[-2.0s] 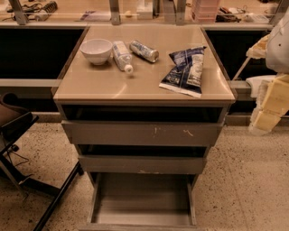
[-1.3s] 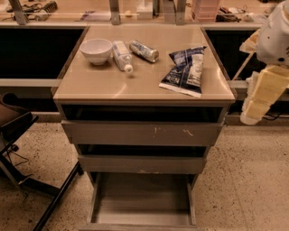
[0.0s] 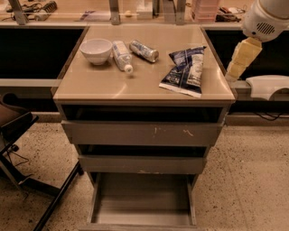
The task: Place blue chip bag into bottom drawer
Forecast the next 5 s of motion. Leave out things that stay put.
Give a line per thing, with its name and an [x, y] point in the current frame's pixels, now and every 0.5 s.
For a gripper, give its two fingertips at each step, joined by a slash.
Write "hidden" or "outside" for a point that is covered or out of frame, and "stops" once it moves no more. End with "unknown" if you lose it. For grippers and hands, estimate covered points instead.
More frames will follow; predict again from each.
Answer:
blue chip bag: [186, 72] [187, 72] [190, 72] [193, 72] [193, 72] [192, 72] [193, 70] [212, 61] [235, 56] [264, 74] [272, 95]
robot gripper: [230, 80]/[238, 27] [217, 82]/[225, 35] [200, 87]/[206, 46] [189, 92]/[197, 54] [189, 91]/[196, 60] [189, 88]/[195, 67] [191, 82]/[195, 74] [209, 76]/[213, 67] [229, 76]/[235, 65] [263, 95]/[268, 82] [271, 117]/[276, 103]

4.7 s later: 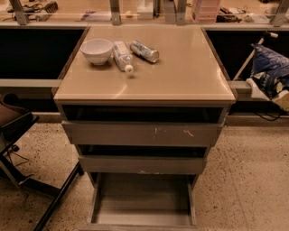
blue chip bag: [274, 80] [271, 103] [268, 126] [266, 141] [250, 154] [212, 173] [171, 185] [154, 190] [161, 202] [171, 218] [175, 223]
robot gripper: [274, 101]/[279, 88] [270, 124]/[274, 111] [266, 148]/[270, 133] [263, 163]/[267, 148] [245, 173]/[249, 159] [204, 188]/[208, 176] [164, 198]/[167, 187] [147, 204]/[150, 193] [154, 214]/[157, 205] [165, 227]/[167, 222] [168, 229]/[171, 227]

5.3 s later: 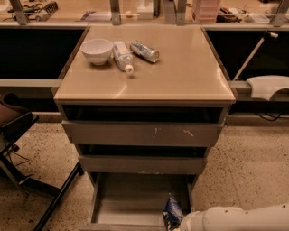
blue chip bag: [175, 223] [184, 227] [187, 229] [184, 227] [175, 219] [173, 211] [172, 207] [166, 205] [161, 203] [161, 201] [162, 198]
robot gripper: [169, 229]/[172, 227] [178, 229]/[181, 229] [182, 229]/[184, 229] [178, 229]/[181, 228] [169, 228]/[171, 219] [166, 218]/[168, 210] [165, 214]/[167, 207] [160, 211]/[162, 204] [156, 208]/[158, 202] [156, 205]/[158, 199] [156, 201]/[158, 196]

